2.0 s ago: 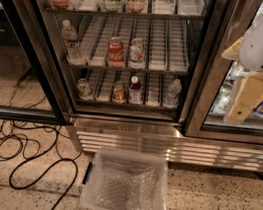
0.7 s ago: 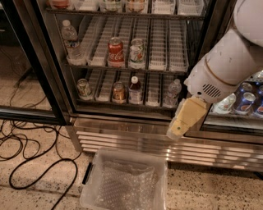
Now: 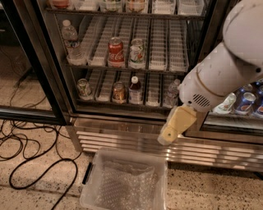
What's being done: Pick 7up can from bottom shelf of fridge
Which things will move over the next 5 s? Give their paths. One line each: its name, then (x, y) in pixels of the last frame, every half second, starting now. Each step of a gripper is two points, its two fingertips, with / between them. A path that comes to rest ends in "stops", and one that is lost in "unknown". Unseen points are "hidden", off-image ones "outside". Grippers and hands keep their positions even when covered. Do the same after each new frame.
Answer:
yellow robot gripper: (163, 142)/(179, 87) (136, 152)/(153, 105) (123, 156)/(141, 113) (113, 159)/(132, 119) (96, 167)/(116, 130) (89, 168)/(110, 133) (83, 167)/(104, 135) (81, 161)/(102, 131) (77, 151)/(100, 125) (76, 148)/(100, 123) (73, 142)/(98, 120)

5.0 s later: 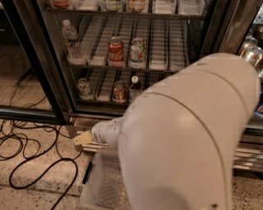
yellow robot gripper: (73, 142)/(98, 120) (72, 142)/(98, 120) (72, 142)/(97, 120) (67, 135)/(96, 117) (67, 128)/(95, 112) (66, 126)/(95, 112) (63, 122)/(94, 110) (61, 117)/(93, 107) (61, 113)/(94, 105) (62, 109)/(95, 102) (63, 105)/(97, 100)

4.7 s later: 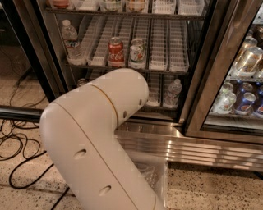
yellow robot gripper: (62, 107)/(96, 101) (64, 104)/(98, 99) (66, 100)/(100, 96) (68, 97)/(102, 94) (72, 91)/(104, 90) (74, 90)/(101, 88) (76, 89)/(97, 87) (78, 89)/(94, 87) (78, 89)/(93, 87) (78, 88)/(94, 87) (80, 87)/(96, 86)

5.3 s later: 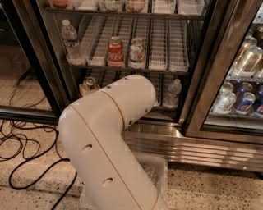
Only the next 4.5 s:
7up can: (90, 87) (90, 89) (91, 91) (93, 95) (95, 103) (98, 111) (105, 120) (112, 132) (117, 142) (115, 152)
yellow robot gripper: (81, 86)/(97, 86) (81, 87)/(98, 88) (81, 89)/(98, 90) (82, 94)/(100, 94) (85, 100)/(103, 102) (89, 107)/(106, 110) (95, 117)/(113, 121) (103, 128)/(120, 134) (108, 137)/(124, 144) (106, 147)/(122, 153)

